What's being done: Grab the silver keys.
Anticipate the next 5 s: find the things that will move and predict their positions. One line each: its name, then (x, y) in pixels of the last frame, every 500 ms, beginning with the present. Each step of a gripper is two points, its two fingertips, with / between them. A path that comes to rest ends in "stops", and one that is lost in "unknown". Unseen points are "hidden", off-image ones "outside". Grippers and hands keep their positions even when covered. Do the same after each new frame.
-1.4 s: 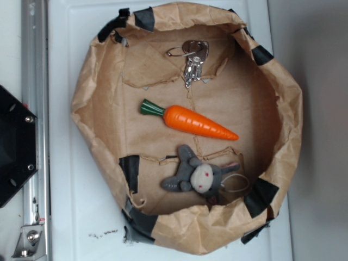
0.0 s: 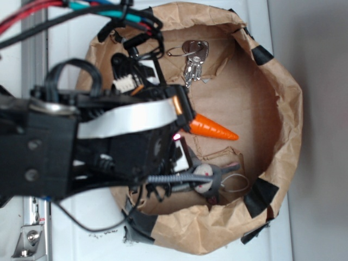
robot's right gripper: (157, 92)/(177, 153) (162, 82)/(185, 134) (162, 84)/(185, 134) (163, 84)/(186, 134) (161, 64)/(183, 112) (166, 53)/(188, 98) (165, 44)/(188, 89) (169, 33)/(193, 76) (175, 37)/(196, 76) (177, 52)/(187, 70) (174, 58)/(180, 70)

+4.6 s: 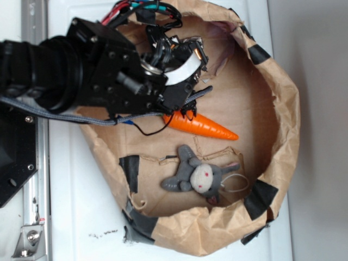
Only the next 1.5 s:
orange toy carrot: (189, 121) (188, 123) (185, 133) (180, 119)
robot's right gripper: (176, 55)/(184, 70) (172, 59)/(178, 70) (152, 89)/(158, 102) (170, 104)/(175, 118)

